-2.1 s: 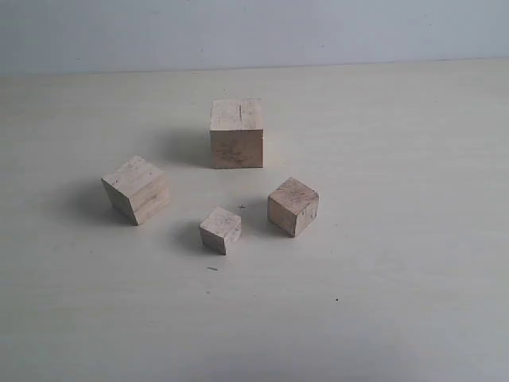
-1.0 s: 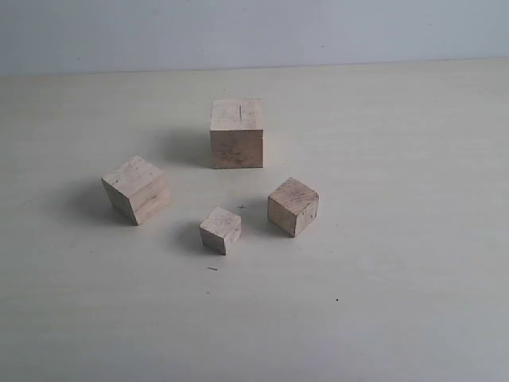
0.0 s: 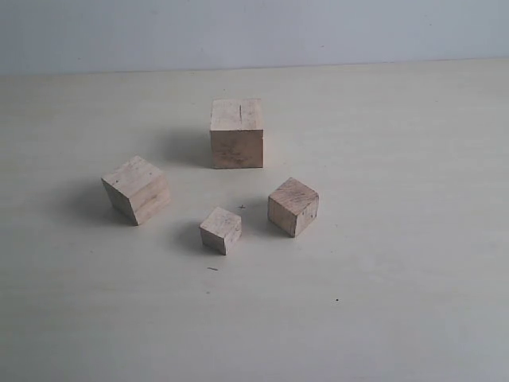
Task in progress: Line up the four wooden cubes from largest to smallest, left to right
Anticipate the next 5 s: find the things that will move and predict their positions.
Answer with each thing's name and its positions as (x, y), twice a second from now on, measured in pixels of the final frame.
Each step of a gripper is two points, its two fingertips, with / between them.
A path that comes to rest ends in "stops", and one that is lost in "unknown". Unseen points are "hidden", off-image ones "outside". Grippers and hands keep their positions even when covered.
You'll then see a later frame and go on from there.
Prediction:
largest wooden cube: (237, 134) (237, 134) (237, 134) (237, 134) (237, 134) (237, 134) (231, 128) (200, 100) (192, 120) (185, 139) (177, 158)
second-largest wooden cube: (136, 190) (136, 190) (136, 190) (136, 190) (136, 190) (136, 190) (136, 190) (136, 190) (160, 174) (184, 158) (208, 142)
robot's right gripper: outside (322, 10)/(322, 10) (256, 29)/(256, 29) (228, 97)/(239, 96) (195, 71)/(268, 58) (193, 96)/(259, 86) (205, 127)/(268, 127) (163, 88)/(218, 81) (2, 146)/(62, 122) (93, 193)/(140, 159) (160, 167)/(192, 132)

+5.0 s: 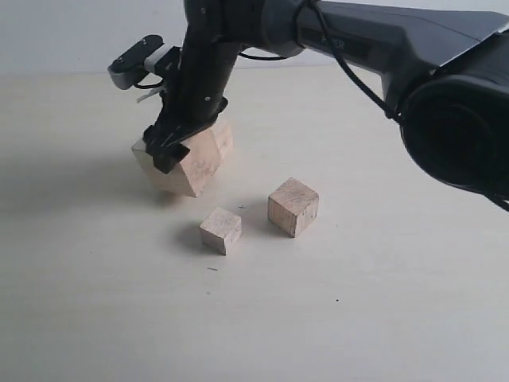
largest wooden cube: (177, 158) (158, 161) (150, 158) (151, 164) stops
second-largest wooden cube: (208, 142) (208, 142) (208, 142) (208, 142) (208, 142) (208, 142) (208, 142) (208, 142) (208, 142) (210, 142) (213, 164)
robot's right gripper: (160, 167)/(192, 132) (150, 178)/(156, 138) (150, 173)/(156, 132) (152, 179)/(158, 139) (144, 183)/(155, 138) (139, 119)/(157, 68) (203, 86)/(227, 44) (198, 132)/(224, 98) (207, 149)/(228, 123) (226, 149)/(234, 122) (221, 169)/(223, 142)

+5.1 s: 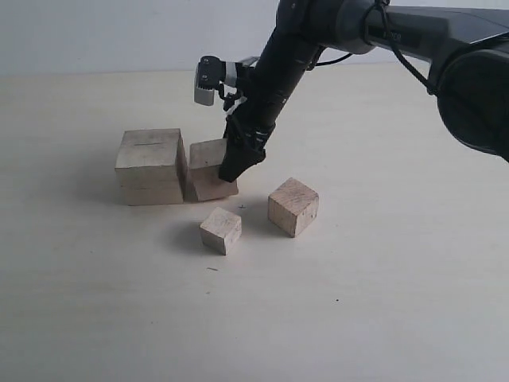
second-largest wooden cube: (213, 169) (202, 177) (198, 172) stops
third-largest darker wooden cube: (293, 207) (293, 207) (293, 207) (293, 207) (293, 207) (293, 207) (293, 207) (293, 207) (292, 208) (296, 174) (292, 132)
robot's right gripper: (224, 177)/(226, 150) (214, 189)/(217, 161) (212, 188)/(216, 160) (210, 183)/(217, 155) (211, 193)/(225, 154) (253, 106)/(272, 98) (305, 129)/(305, 129) (275, 203)/(321, 163) (276, 228)/(316, 194) (289, 216)/(313, 192) (315, 111)/(327, 84)

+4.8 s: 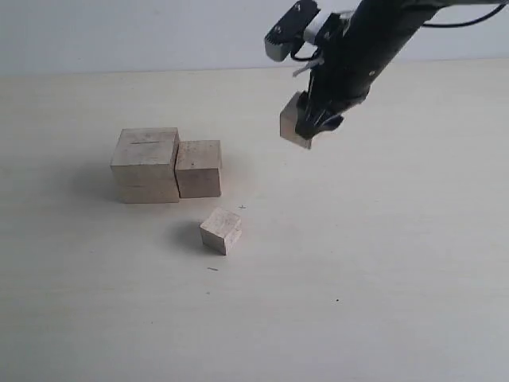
third-largest darker wooden cube: (302, 120) (276, 149) (246, 161) (238, 167) (238, 170) stops
robot's right gripper: (300, 137)/(320, 110) (287, 160)/(286, 133) (249, 177)/(247, 148) (245, 182)/(244, 155) (245, 183)/(244, 155) (246, 191)/(245, 157) (268, 154)/(277, 120) (268, 173)/(281, 142) (257, 170)/(273, 141) (280, 130)/(303, 112) (230, 174)/(231, 174)

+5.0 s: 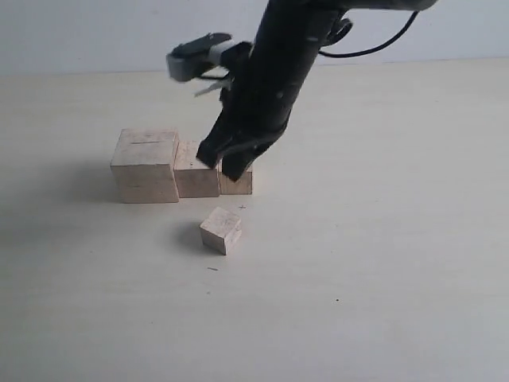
smallest wooden cube: (220, 230) (220, 230) (220, 230) (231, 205) (313, 127) (289, 151) (268, 170) (266, 170) stops
robot's right gripper: (230, 174)/(231, 174) (202, 217)/(231, 174) (207, 250)/(236, 210) (228, 225)/(246, 199) (314, 145)/(326, 125) (286, 185)/(287, 161) (273, 186)/(274, 163) (271, 186)/(273, 163) (304, 162)/(321, 130) (289, 169)/(310, 140) (281, 170)/(302, 142)

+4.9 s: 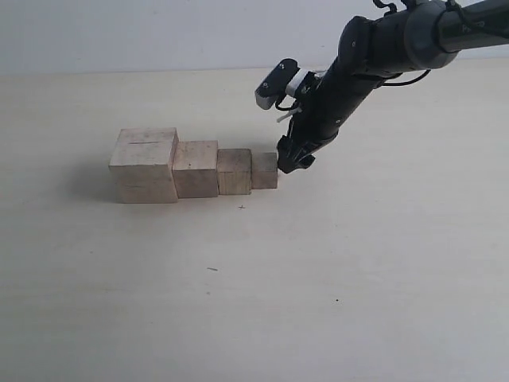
robot's right gripper: (281, 170)/(302, 142) (336, 150)/(349, 140) (306, 60)/(306, 60) (327, 89)/(328, 89) (327, 86)/(328, 86) (329, 69)/(330, 69) outside outside outside outside outside

